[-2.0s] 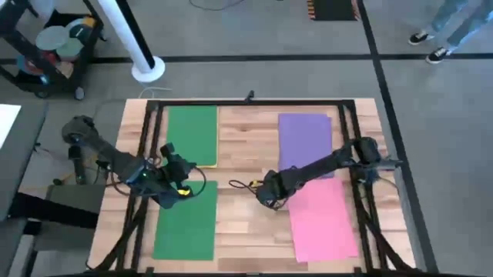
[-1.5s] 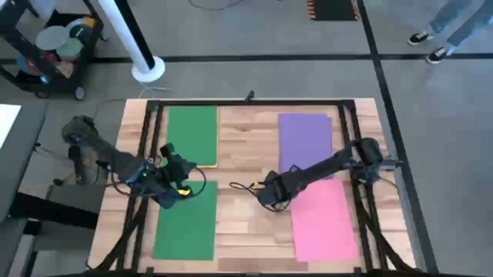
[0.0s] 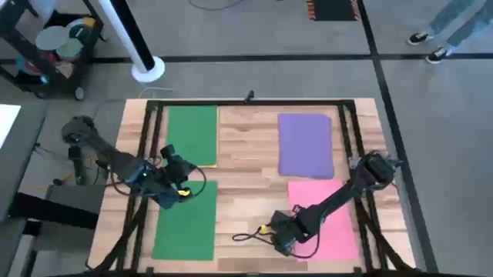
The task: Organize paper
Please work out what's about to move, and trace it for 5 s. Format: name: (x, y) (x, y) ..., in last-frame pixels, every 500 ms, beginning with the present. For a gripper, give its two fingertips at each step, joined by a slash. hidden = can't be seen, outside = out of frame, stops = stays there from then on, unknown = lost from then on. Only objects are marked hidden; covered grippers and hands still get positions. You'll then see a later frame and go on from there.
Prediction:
robot's left gripper: (195, 166)/(195, 166) (195, 166)/(195, 166) (195, 166)/(195, 166) (195, 176)/(195, 177) (212, 165)/(213, 169) (207, 156)/(208, 160) (212, 158)/(213, 161) (212, 162)/(213, 166) (212, 156)/(214, 161) (214, 159)/(215, 165) (215, 160)/(217, 166)
robot's right gripper: (288, 234)/(288, 234) (293, 233)/(293, 233) (297, 236)/(297, 236) (288, 237)/(288, 237) (265, 214)/(266, 213) (270, 216)/(271, 212) (261, 185)/(261, 185) (252, 184)/(252, 184) (255, 177)/(255, 177) (259, 171)/(259, 171) (259, 171)/(259, 171)

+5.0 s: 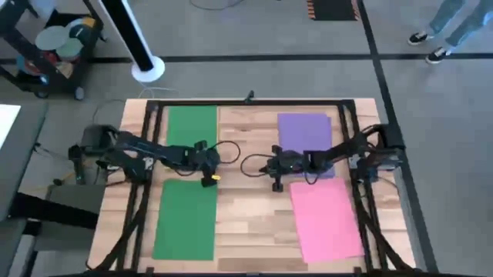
green paper sheet: (192, 135) (191, 147) (190, 162) (186, 183) (183, 208) (196, 213) (200, 215) stops
green paper stack: (186, 219) (186, 219) (186, 219) (186, 219) (188, 219) (193, 217) (197, 214) stops
robot's left gripper: (215, 160)/(217, 166) (212, 161)/(212, 161) (212, 178)/(212, 178) (189, 225)/(189, 225) (186, 261)/(186, 261) (213, 252)/(213, 252) (223, 232)/(223, 232) (227, 230)/(228, 231) (219, 225)/(221, 229) (186, 184)/(186, 184) (179, 172)/(179, 172)
robot's right gripper: (259, 171)/(259, 171) (259, 171)/(259, 171) (259, 171)/(259, 171) (258, 171)/(258, 171) (257, 170)/(257, 170) (257, 175)/(257, 175) (258, 179)/(258, 179) stops

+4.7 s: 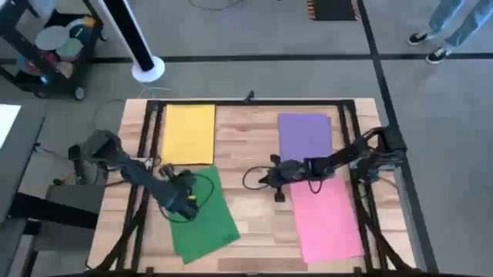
robot's left gripper: (183, 179)/(183, 179) (176, 169)/(176, 169) (174, 172)/(174, 172) (174, 172)/(174, 172) (175, 176)/(175, 176) (176, 178)/(176, 178) (173, 180)/(173, 180) (169, 180)/(169, 180) (170, 177)/(170, 177) (167, 181)/(167, 181) (167, 186)/(167, 186)

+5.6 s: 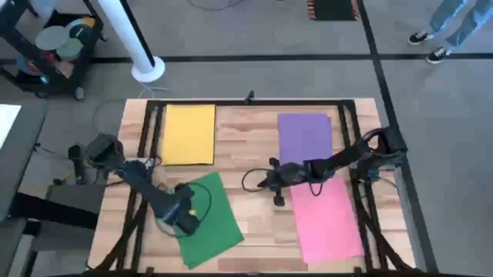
robot's left gripper: (176, 205)/(176, 205) (153, 221)/(153, 221) (155, 215)/(155, 215) (156, 212)/(156, 212) (163, 220)/(163, 220) (195, 218)/(195, 218) (212, 220)/(212, 220) (209, 220)/(209, 220) (209, 231)/(209, 231) (205, 231)/(205, 231) (198, 236)/(198, 236)
robot's right gripper: (257, 186)/(257, 186) (243, 183)/(243, 183) (225, 185)/(225, 185) (218, 186)/(218, 186) (232, 189)/(232, 189) (244, 211)/(244, 211) (256, 215)/(256, 215) (258, 217)/(258, 217) (259, 221)/(259, 221) (258, 219)/(258, 219) (257, 217)/(257, 217)

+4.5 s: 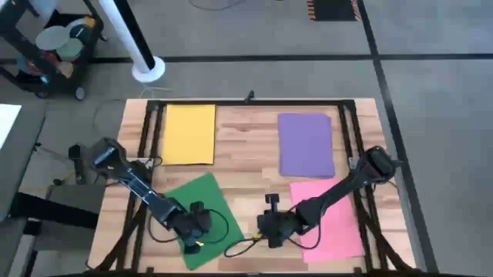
green paper sheet: (201, 220) (200, 223) (193, 223) (189, 223) (188, 223) (184, 223) (179, 223) (175, 223) stops
green paper stack: (200, 220) (200, 222) (193, 223) (189, 223) (188, 223) (184, 223) (179, 223) (175, 223) stops
robot's left gripper: (205, 231)/(205, 231) (198, 236)/(198, 236) (191, 234)/(191, 234) (190, 237)/(190, 237) (217, 235)/(217, 235) (223, 240)/(223, 240) (206, 247)/(206, 247) (200, 253)/(200, 253) (198, 257)/(198, 257) (214, 225)/(214, 225) (214, 205)/(214, 205)
robot's right gripper: (258, 219)/(258, 219) (257, 217)/(257, 217) (258, 222)/(258, 222) (258, 222)/(258, 222) (259, 222)/(259, 222) (261, 230)/(261, 230) (261, 229)/(261, 229) (261, 229)/(261, 229) (262, 230)/(262, 230) (261, 228)/(261, 228) (248, 208)/(248, 208)

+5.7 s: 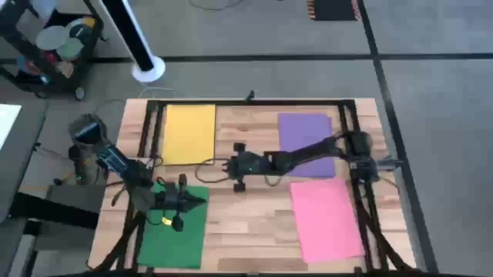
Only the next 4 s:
yellow paper sheet: (189, 135) (189, 135) (187, 135) (188, 136) (189, 139) (206, 151) (232, 172) (244, 192) (247, 210)
robot's right gripper: (221, 170)/(221, 166) (206, 165)/(206, 161) (204, 160)/(204, 155) (203, 164)/(203, 163) (204, 165)/(204, 163) (219, 175)/(219, 175) (242, 205)/(242, 205) (258, 244)/(258, 244) (259, 264)/(259, 260)

